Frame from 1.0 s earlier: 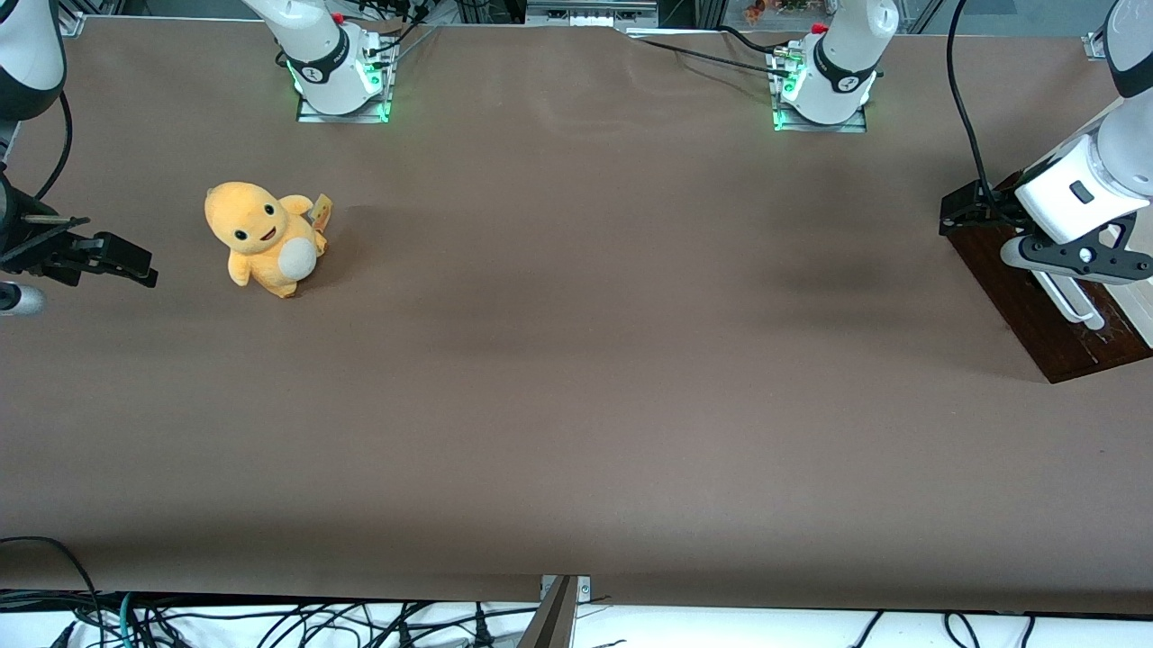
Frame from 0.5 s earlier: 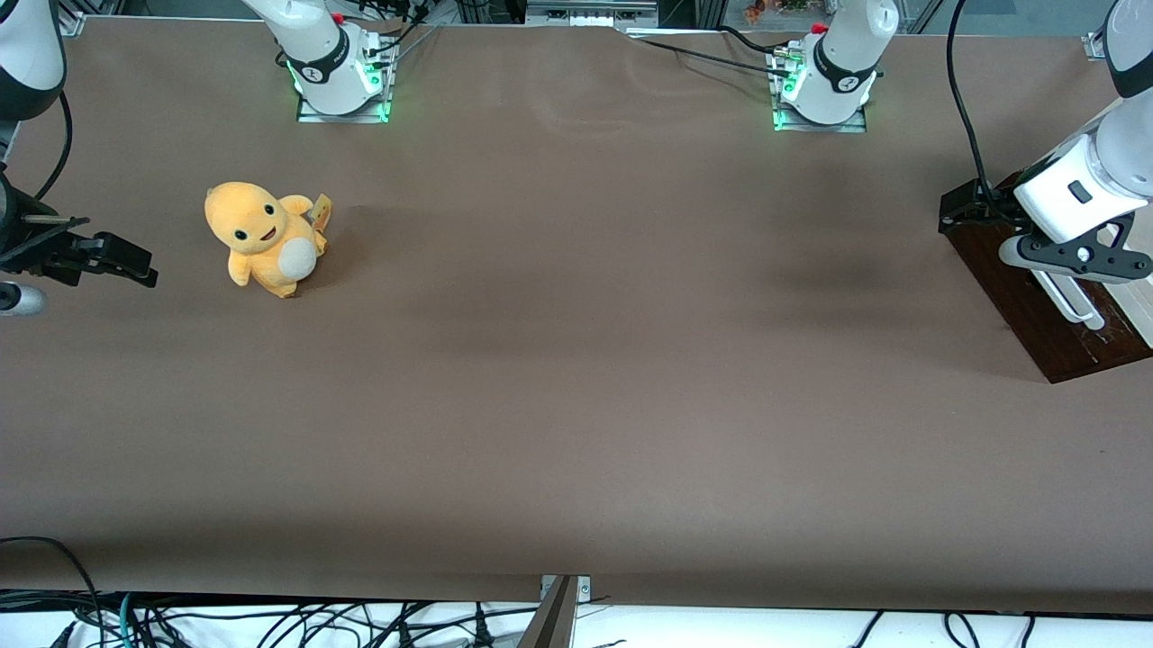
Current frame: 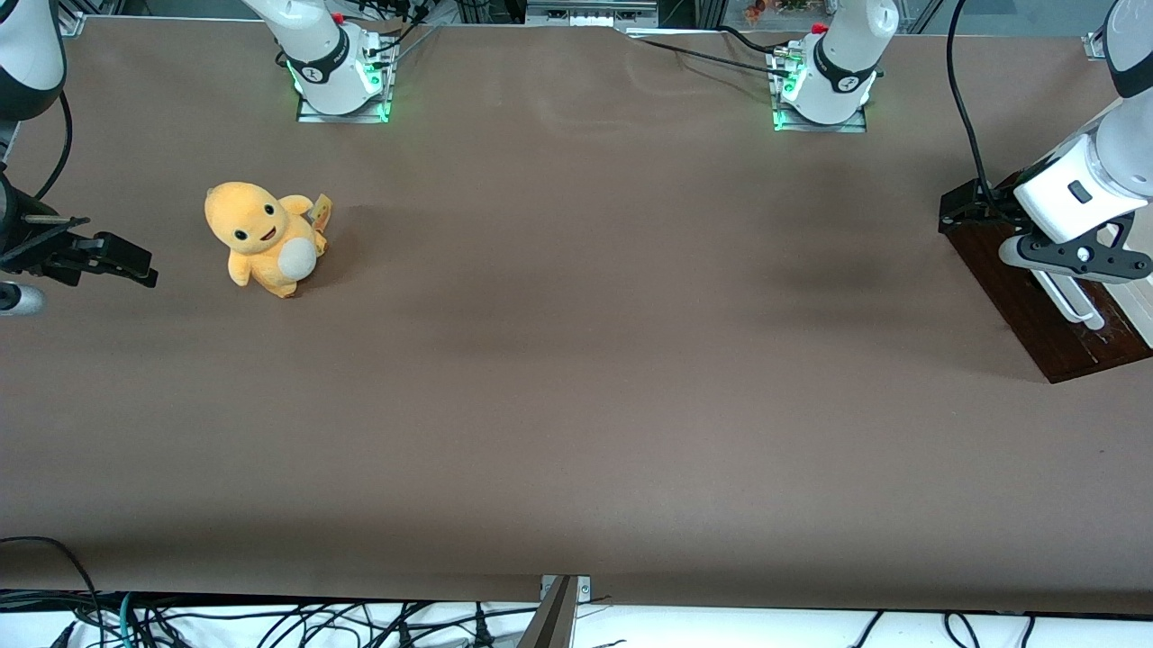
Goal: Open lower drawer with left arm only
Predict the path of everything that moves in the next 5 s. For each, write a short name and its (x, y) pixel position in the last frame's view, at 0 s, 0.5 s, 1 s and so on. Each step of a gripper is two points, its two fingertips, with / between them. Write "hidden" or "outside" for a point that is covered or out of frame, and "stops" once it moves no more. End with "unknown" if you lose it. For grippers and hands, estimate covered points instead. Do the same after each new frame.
gripper: (942, 227)/(1011, 240) (942, 227)/(1011, 240) (942, 227)/(1011, 239) (935, 225)/(1002, 238) (913, 243)/(975, 251) (923, 268)/(986, 267) (969, 282)/(1036, 280) (1000, 289)/(1061, 286) (1023, 290)/(1079, 289) (1033, 292)/(1086, 293) (1056, 289)/(1079, 289)

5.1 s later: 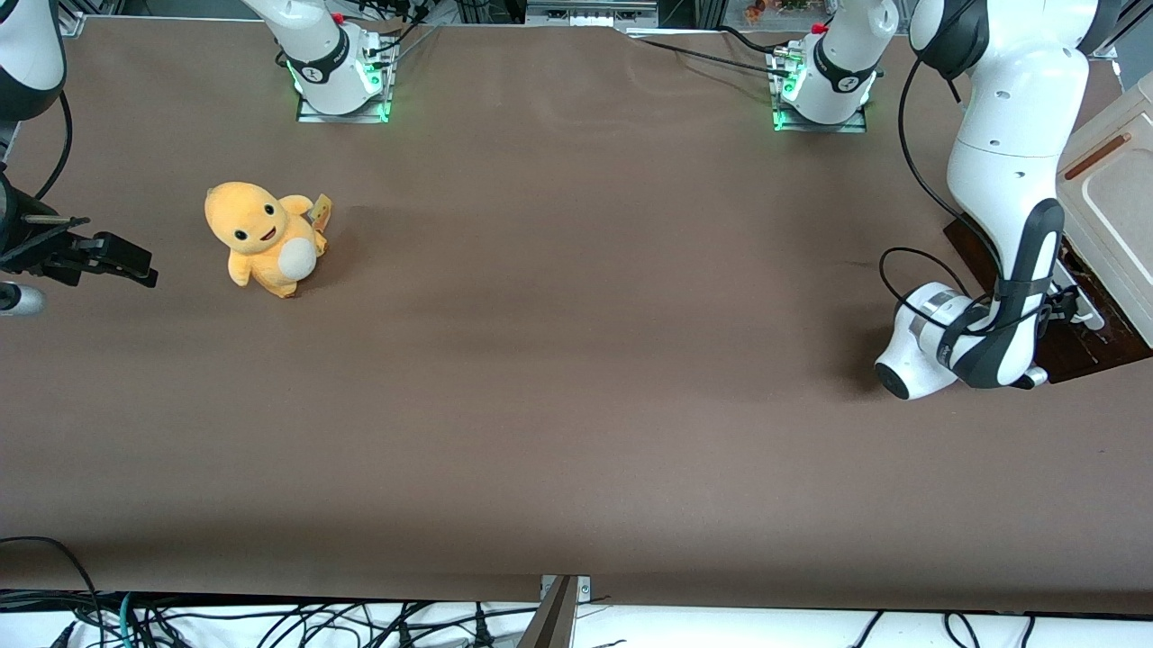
dark wooden drawer with white handle: (1112, 265) (1104, 269) (1080, 279) (1068, 284) (1061, 286) stops
gripper: (1060, 289)/(1077, 289) (1063, 291)/(1067, 292) (1045, 298)/(1048, 298) (1032, 304)/(1034, 304) (1022, 306)/(1025, 307) (1017, 309)/(1021, 310) (1001, 308)/(1022, 312) (985, 309)/(1030, 318) (963, 315)/(1013, 318) (882, 324)/(938, 321) (842, 337)/(901, 325)

